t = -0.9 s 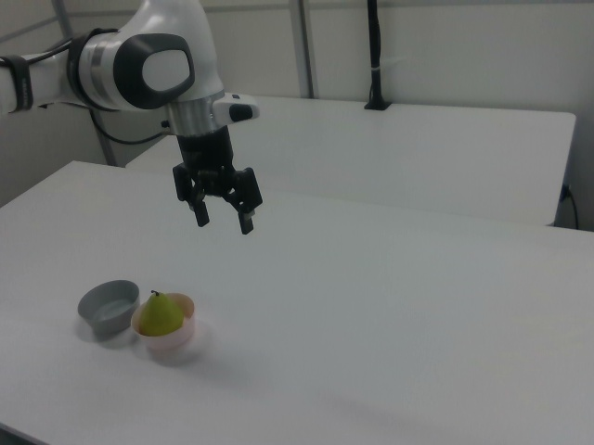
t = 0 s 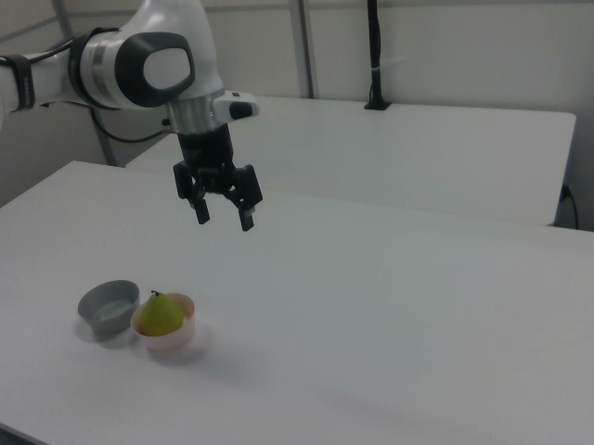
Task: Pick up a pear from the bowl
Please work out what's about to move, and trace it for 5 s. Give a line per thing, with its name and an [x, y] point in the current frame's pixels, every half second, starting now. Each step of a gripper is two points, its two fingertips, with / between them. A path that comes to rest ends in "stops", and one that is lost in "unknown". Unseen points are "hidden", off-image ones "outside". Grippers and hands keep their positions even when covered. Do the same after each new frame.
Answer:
green pear: [162, 318] [162, 318] [162, 318] [162, 318] [162, 318] [162, 318] [174, 304] [197, 279] [219, 254] [239, 271] [258, 293]
gripper: [248, 228]/[207, 223] [196, 213]/[155, 213] [170, 229]/[127, 229] [174, 275]/[130, 277] [181, 308]/[143, 310] [179, 312]/[143, 315] [177, 306]/[144, 310] [178, 261]/[142, 263] [232, 250]/[196, 249] [274, 270]/[239, 266] [286, 299]/[254, 295]

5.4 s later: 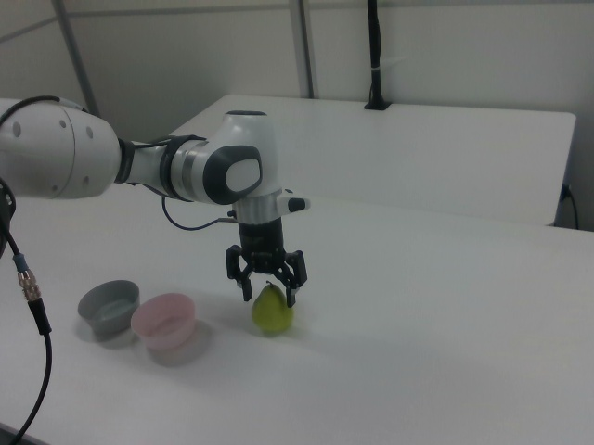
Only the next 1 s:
gripper: [291, 306]/[251, 301] [294, 283]/[252, 278] [261, 228]/[217, 224]

